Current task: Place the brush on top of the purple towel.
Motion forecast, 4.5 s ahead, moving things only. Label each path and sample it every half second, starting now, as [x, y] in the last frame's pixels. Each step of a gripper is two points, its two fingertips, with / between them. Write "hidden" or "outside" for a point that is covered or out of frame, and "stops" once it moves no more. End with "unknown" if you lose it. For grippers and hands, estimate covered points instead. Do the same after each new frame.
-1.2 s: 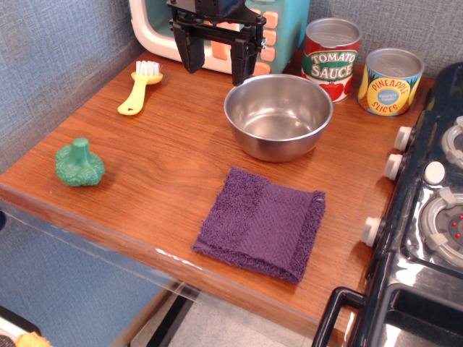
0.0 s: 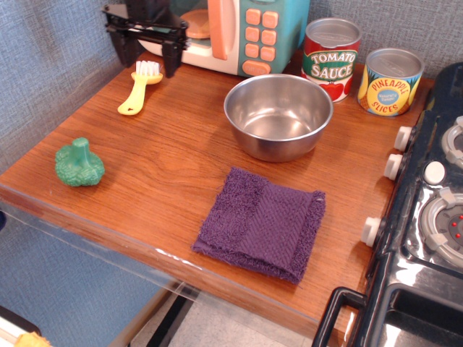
yellow brush: [140, 87] [140, 87] [140, 87] [145, 82] [151, 47] [183, 79] [210, 130] [232, 173] [244, 205] [244, 219]
black robot gripper: [127, 67]/[170, 77] [115, 79]/[156, 86] [121, 89]/[157, 94] [133, 90]/[154, 93] [137, 57]/[158, 60] [168, 83]/[191, 89] [195, 134]/[218, 142] [215, 179]/[239, 189] [221, 200]/[252, 213] [205, 182]/[253, 202]

